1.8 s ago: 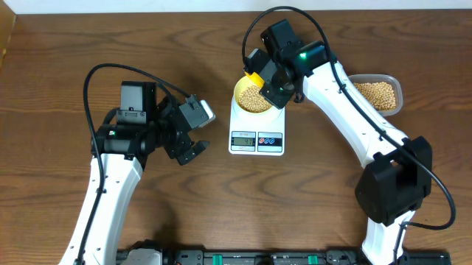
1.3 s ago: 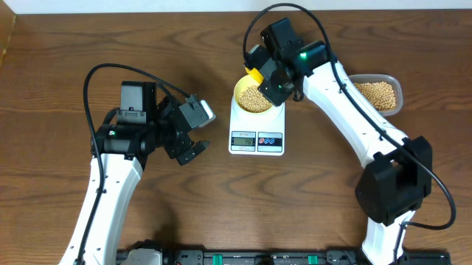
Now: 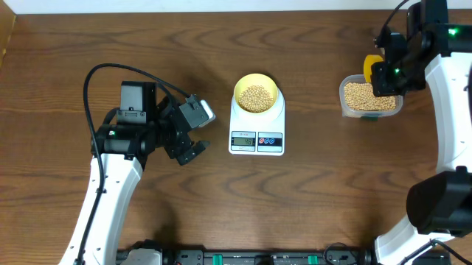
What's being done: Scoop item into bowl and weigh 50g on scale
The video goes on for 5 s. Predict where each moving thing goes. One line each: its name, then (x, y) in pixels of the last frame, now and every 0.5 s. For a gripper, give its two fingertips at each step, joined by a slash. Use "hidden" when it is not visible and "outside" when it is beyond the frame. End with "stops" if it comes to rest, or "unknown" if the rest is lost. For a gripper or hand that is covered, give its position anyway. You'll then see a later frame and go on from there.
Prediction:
yellow measuring scoop: (378, 72) (370, 86) (363, 94) (362, 92) (365, 87) (368, 82) (368, 77) (340, 68) (299, 65) (274, 66) (268, 68)
robot's right gripper: (376, 90)/(376, 90) (370, 102)/(370, 102) (365, 107)/(365, 107) (362, 109)/(362, 109) (361, 106)/(361, 106) (372, 102)/(372, 102) (368, 92)/(368, 92) (344, 83)/(344, 83) (298, 80)/(298, 80) (278, 82)/(278, 82) (276, 83)/(276, 83)

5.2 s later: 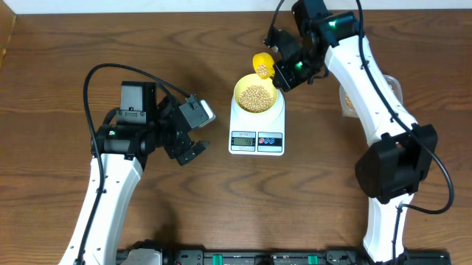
yellow measuring scoop: (268, 69) (265, 72) (263, 72) (262, 72) (261, 73) (262, 75) (260, 75) (262, 72) (264, 72) stops

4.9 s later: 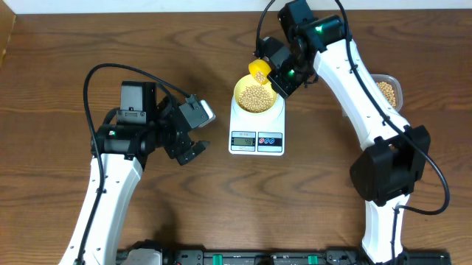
yellow measuring scoop: (265, 75) (260, 77) (258, 77) (262, 71) (266, 66) (275, 55) (319, 44) (364, 57) (383, 71) hidden hidden
robot's right gripper: (275, 88)/(275, 88) (272, 90)/(272, 90) (269, 90)/(269, 90) (271, 83)/(271, 83) (274, 80)/(274, 80) (275, 76)/(275, 76) (323, 62)/(323, 62) (370, 70)/(370, 70) (385, 87)/(385, 87) (396, 92)/(396, 92) (381, 88)/(381, 88)

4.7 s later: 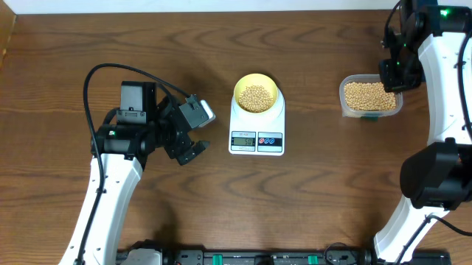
yellow measuring scoop: hidden hidden (373, 87) (371, 97) (372, 102) stops
robot's right gripper: (396, 89)/(396, 89) (377, 94)/(377, 94) (367, 96)/(367, 96) (364, 106)/(368, 110) (365, 107)/(375, 120) (378, 112)/(391, 124) (401, 87)/(418, 97) (407, 86)/(418, 93) (401, 76)/(434, 94) (415, 67)/(453, 84) (424, 72)/(466, 88)

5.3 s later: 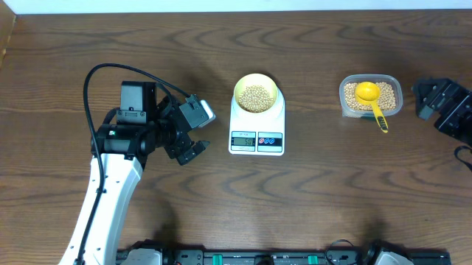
robot's right gripper: (418, 81)/(457, 100) (415, 92)/(455, 112) (398, 97)/(451, 97) (365, 123)/(415, 115) (358, 142)/(404, 136) (356, 149)/(400, 145) stops

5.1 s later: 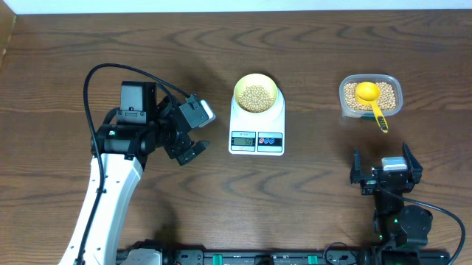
robot's left gripper: (188, 109)/(206, 142) (188, 108)/(206, 141) (169, 89)/(202, 116) (148, 111)/(189, 123) (138, 131)/(181, 137) (136, 142)/(178, 146) (141, 146)/(181, 149) stops

